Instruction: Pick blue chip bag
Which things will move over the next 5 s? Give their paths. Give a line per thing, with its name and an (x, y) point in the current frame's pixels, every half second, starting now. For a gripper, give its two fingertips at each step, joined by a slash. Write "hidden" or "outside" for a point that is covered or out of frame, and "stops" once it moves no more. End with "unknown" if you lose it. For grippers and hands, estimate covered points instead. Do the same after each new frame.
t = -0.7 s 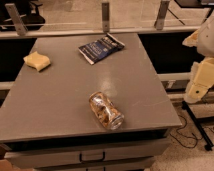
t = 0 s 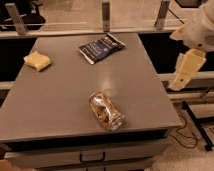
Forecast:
blue chip bag: (101, 49) (101, 49) (101, 49) (101, 49) (101, 49) (101, 49) (101, 49) (100, 48) (97, 47) (93, 44) (89, 40)
robot gripper: (174, 89)/(172, 82) (145, 66)/(144, 61) (135, 58)/(134, 54) (123, 57)/(123, 53) (116, 56)/(115, 51) (111, 55)/(111, 50) (105, 54)/(106, 49) (104, 53)/(105, 48) (105, 51)/(105, 49) (103, 45)/(103, 44) (99, 39)/(100, 37)

